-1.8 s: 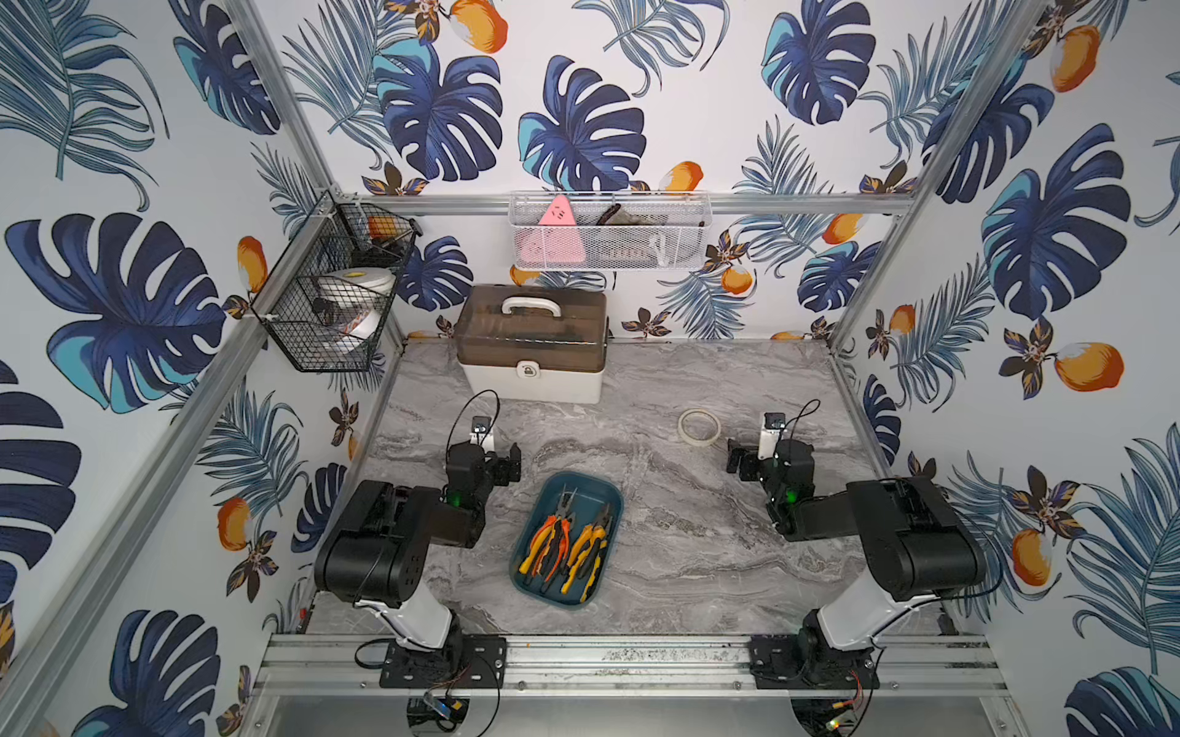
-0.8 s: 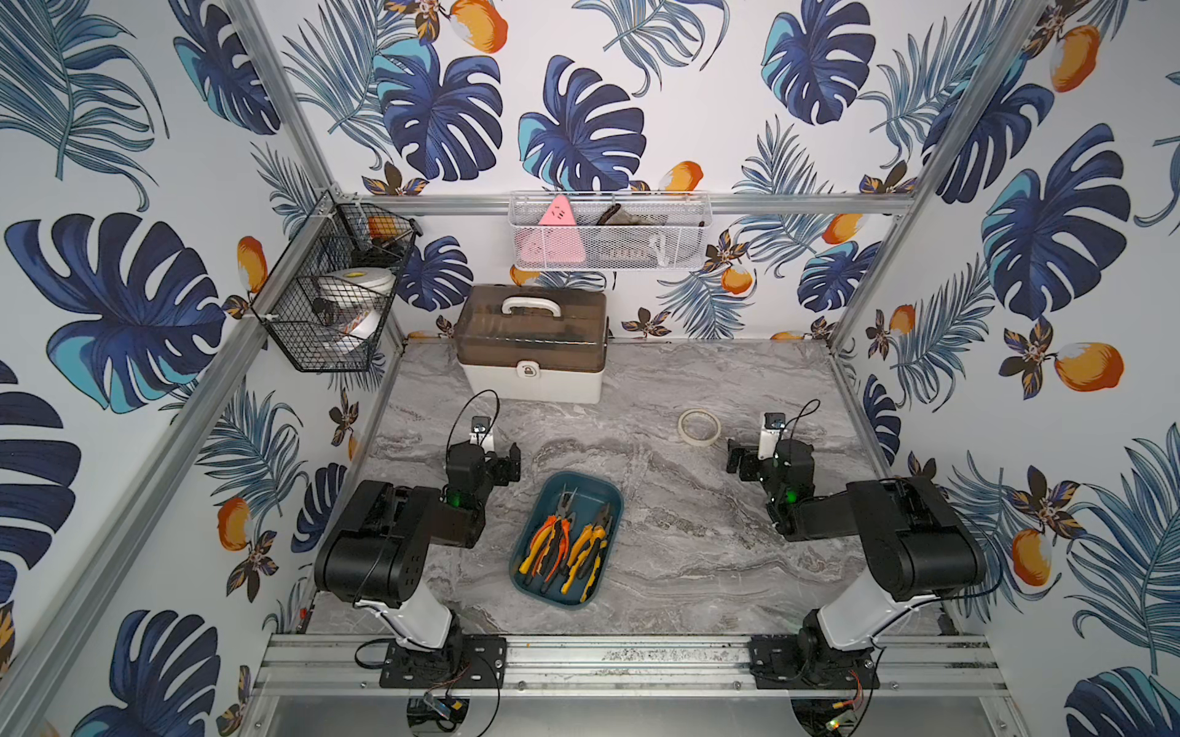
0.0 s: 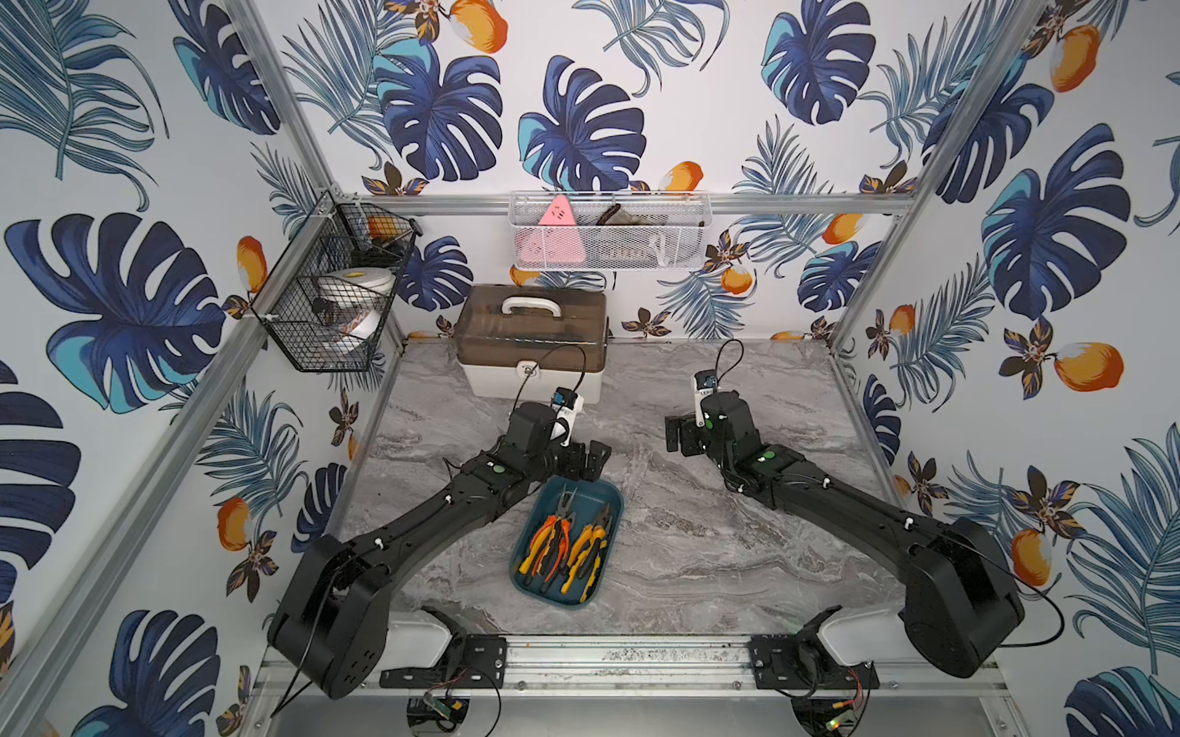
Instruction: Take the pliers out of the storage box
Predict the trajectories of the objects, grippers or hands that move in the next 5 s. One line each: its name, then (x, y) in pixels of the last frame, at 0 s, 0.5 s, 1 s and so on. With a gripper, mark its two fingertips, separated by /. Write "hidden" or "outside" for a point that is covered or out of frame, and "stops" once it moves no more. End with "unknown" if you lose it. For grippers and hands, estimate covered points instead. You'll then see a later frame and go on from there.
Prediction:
teal storage box: (566, 538) (566, 538) (566, 538) (563, 531) (560, 524) (557, 517) stops
large yellow and black pliers: (592, 542) (592, 542) (592, 542) (586, 532) (580, 523) (576, 515) stops
small orange pliers: (557, 562) (557, 562) (557, 562) (555, 554) (552, 545) (551, 537) stops
small yellow pliers: (584, 567) (584, 567) (584, 567) (581, 559) (578, 551) (577, 541) stops
left gripper: (610, 446)/(601, 468) (583, 470)/(575, 492) (555, 462)/(555, 486) (553, 477)/(553, 498) (552, 492)/(552, 509) (551, 488)/(552, 505) (560, 480)/(559, 497) (575, 484)/(567, 503) (572, 495)/(559, 514) (563, 502)/(551, 518) (557, 499)/(544, 513)
right gripper: (667, 418)/(667, 439) (704, 435)/(699, 451) (702, 444)/(699, 459) (659, 463)/(657, 477) (615, 482)/(614, 496) (596, 484)/(596, 497) (607, 485)/(610, 503) (624, 491)/(632, 518) (628, 483)/(637, 511) (634, 479)/(643, 506) (637, 476)/(647, 502)

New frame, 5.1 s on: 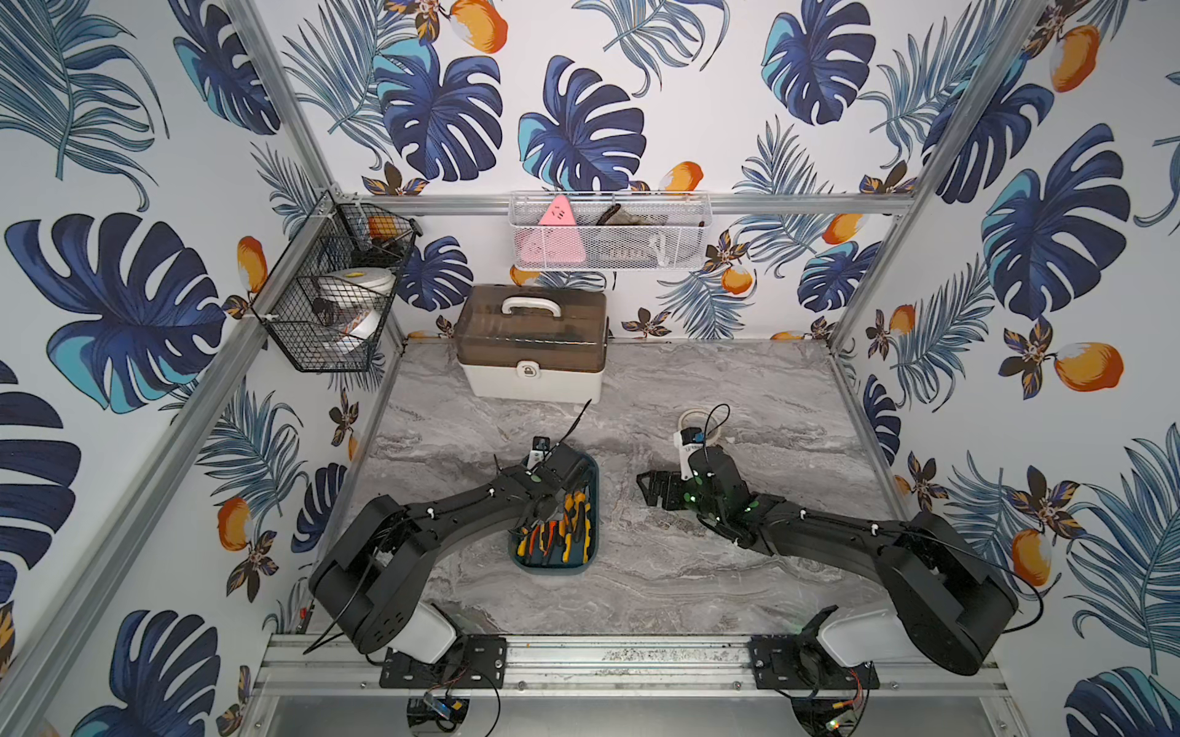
teal storage box: (555, 512) (562, 497) (562, 497) (562, 487) (562, 485) (553, 483) stops
orange long-nose pliers: (546, 505) (551, 492) (551, 492) hidden (579, 444) (564, 451) (592, 460) (606, 465) stops
large yellow and black pliers: (575, 510) (581, 497) (581, 497) (582, 490) (583, 488) (575, 483) hidden hidden hidden hidden hidden
amber and grey pliers: (529, 527) (540, 516) (540, 516) (547, 510) (549, 509) hidden hidden hidden hidden hidden hidden
small orange pliers: (551, 532) (557, 520) (557, 520) (561, 509) (562, 507) (553, 507) hidden hidden hidden hidden hidden
small yellow pliers: (577, 534) (584, 516) (584, 516) (590, 500) (592, 496) (580, 497) stops
left gripper: (555, 497)/(542, 510) (559, 490)/(548, 499) (559, 490)/(549, 497) (557, 481)/(549, 489) (566, 462)/(560, 469) (558, 469)/(553, 475) (581, 480)/(577, 487) (593, 484)/(590, 492) stops
right gripper: (638, 475)/(647, 501) (640, 474)/(649, 499) (640, 474)/(649, 499) (641, 474)/(650, 499) (620, 488)/(629, 513) (580, 528)/(597, 549) (606, 497)/(627, 521) (613, 471)/(628, 496) (599, 463)/(607, 486) (599, 456)/(605, 468) (603, 460)/(607, 468)

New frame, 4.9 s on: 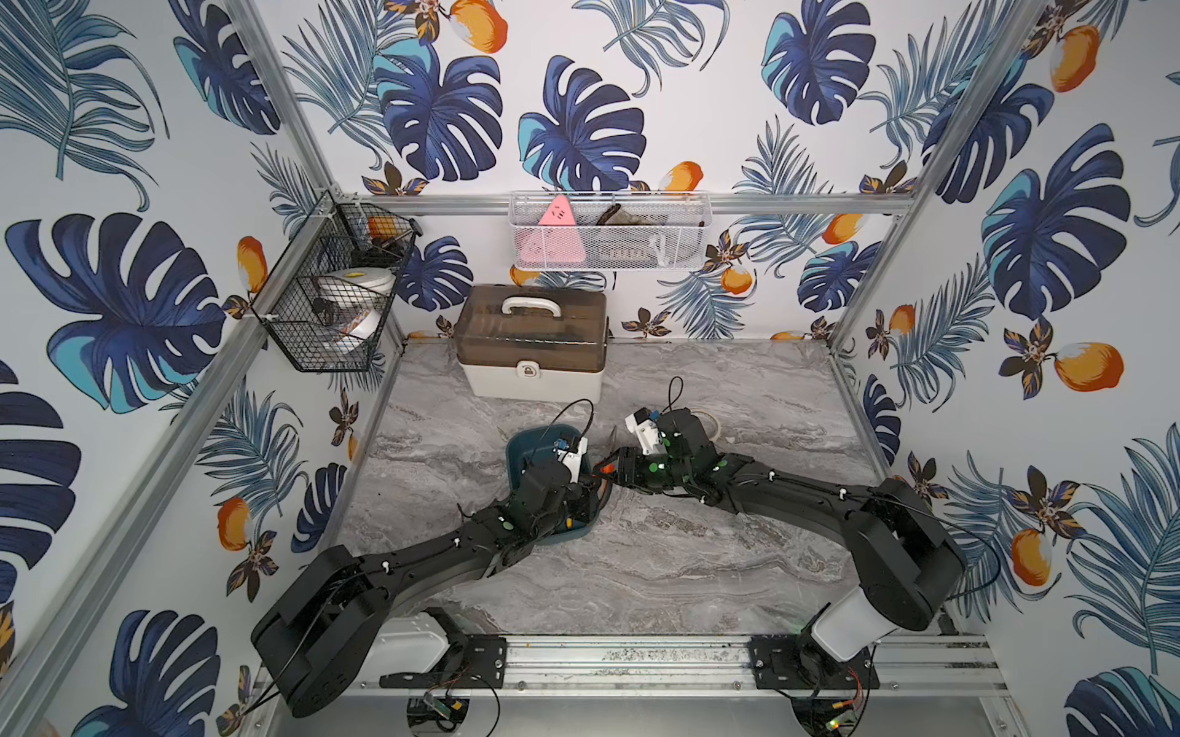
left gripper: (594, 481)/(590, 494) (590, 474)/(584, 494) (572, 470)/(562, 483) (562, 466)/(549, 474) (566, 464)/(553, 472) (564, 461)/(551, 468) (557, 455)/(550, 463) (552, 455)/(544, 462) (563, 460)/(559, 478) (575, 464)/(571, 482) (575, 464)/(572, 483)
right gripper: (603, 461)/(607, 468) (605, 457)/(608, 464) (610, 454)/(614, 461) (612, 451)/(616, 459) (613, 451)/(617, 459) (617, 455)/(621, 462) (590, 474)/(592, 485) (567, 474)/(569, 485) (614, 458)/(618, 466) (599, 447)/(613, 459) (597, 446)/(612, 459)

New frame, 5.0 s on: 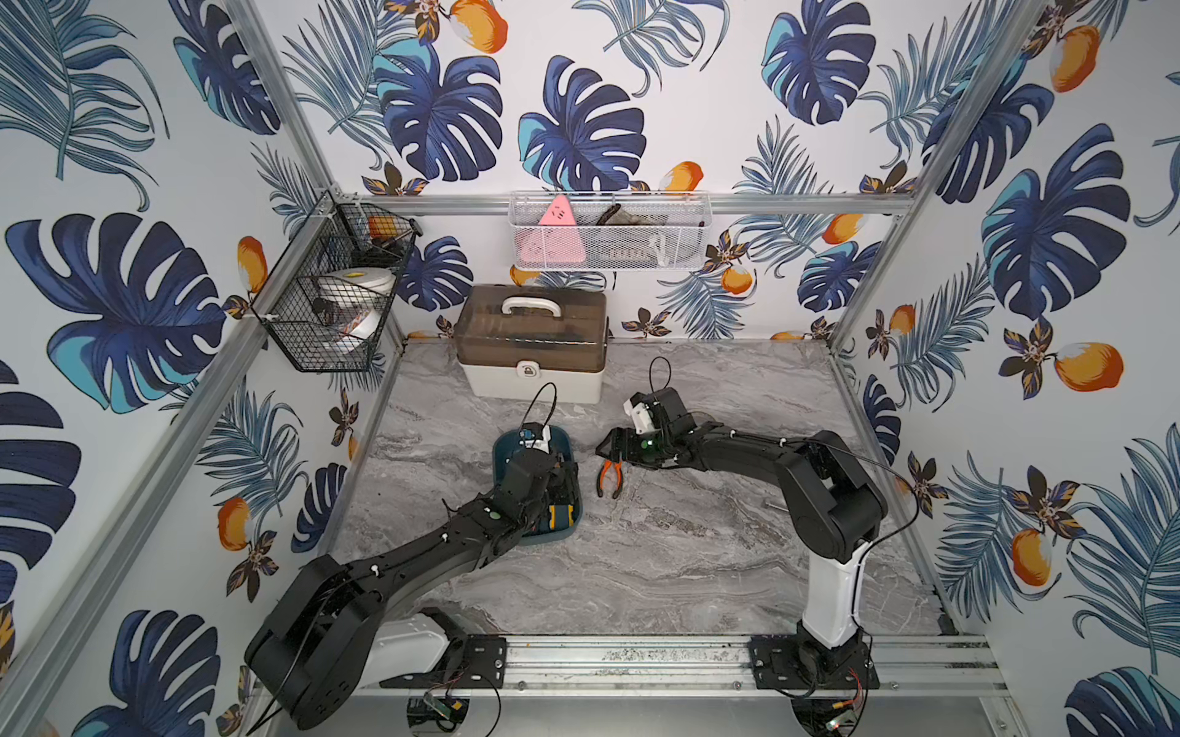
large yellow and black pliers: (555, 481) (555, 481) (555, 481) (555, 481) (555, 481) (553, 479) (583, 462) (592, 462) (594, 464) (593, 464) (629, 462)
left gripper: (575, 464)/(572, 483) (570, 464)/(562, 485) (570, 469)/(555, 486) (565, 479)/(550, 491) (560, 481)/(549, 490) (555, 477)/(548, 485) (588, 483)/(583, 488) (597, 486)/(592, 492) (600, 486)/(594, 493) (600, 481)/(593, 497) (578, 475)/(570, 489)
right gripper: (597, 446)/(612, 459) (645, 468)/(647, 492) (644, 465)/(650, 490) (639, 464)/(648, 489) (638, 464)/(647, 488) (638, 464)/(647, 488) (640, 462)/(651, 486) (608, 466)/(623, 490) (603, 464)/(613, 480) (601, 460)/(606, 470) (635, 449)/(640, 457)

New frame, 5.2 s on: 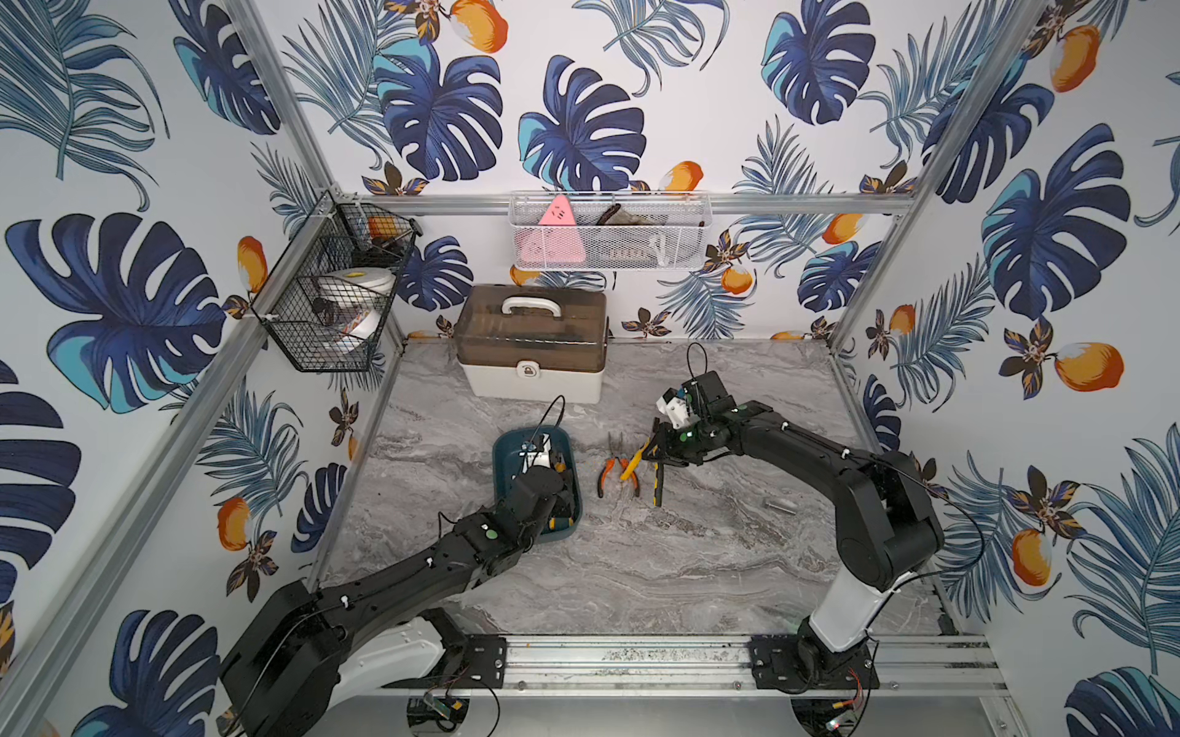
large yellow and black pliers: (647, 461) (658, 454) (682, 450) (656, 470) (647, 465) (640, 463) (651, 468) stops
right gripper: (653, 444)/(658, 451) (662, 436)/(667, 444) (684, 431)/(691, 439) (658, 451)/(664, 459) (647, 447)/(655, 454) (637, 446)/(644, 453) (645, 452)/(653, 458) (649, 458)/(657, 464) (646, 454)/(656, 465) (635, 462)/(645, 477) (606, 479)/(614, 492)

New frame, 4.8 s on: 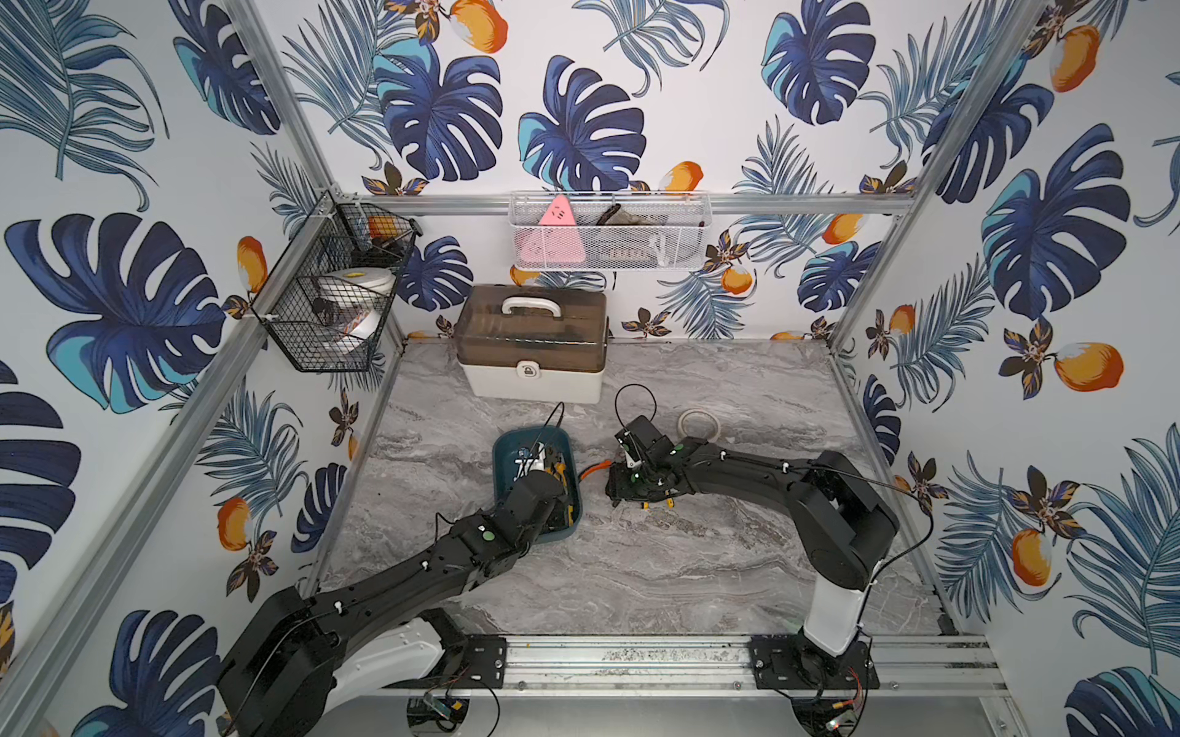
orange long-nose pliers: (607, 472) (597, 457) stops
amber and grey pliers: (557, 477) (550, 479) (548, 479) (548, 479) (546, 481) hidden hidden (542, 477) (623, 452) (670, 460) (683, 467)
left gripper: (564, 479)/(555, 488) (562, 479)/(552, 488) (560, 479)/(551, 488) (536, 459)/(527, 471) (505, 477)/(500, 488) (509, 479)/(502, 490) (509, 479)/(502, 490) (509, 477)/(502, 488) (547, 468)/(546, 492) (586, 469)/(582, 495) (594, 471)/(589, 498)
right gripper: (608, 485)/(616, 499) (602, 470)/(611, 482) (603, 455)/(616, 466) (583, 463)/(596, 478) (542, 475)/(557, 490) (525, 481)/(546, 496) (531, 492)/(542, 499) (540, 466)/(548, 474) (628, 440)/(634, 449) (673, 451)/(681, 461) (677, 466)/(690, 474)

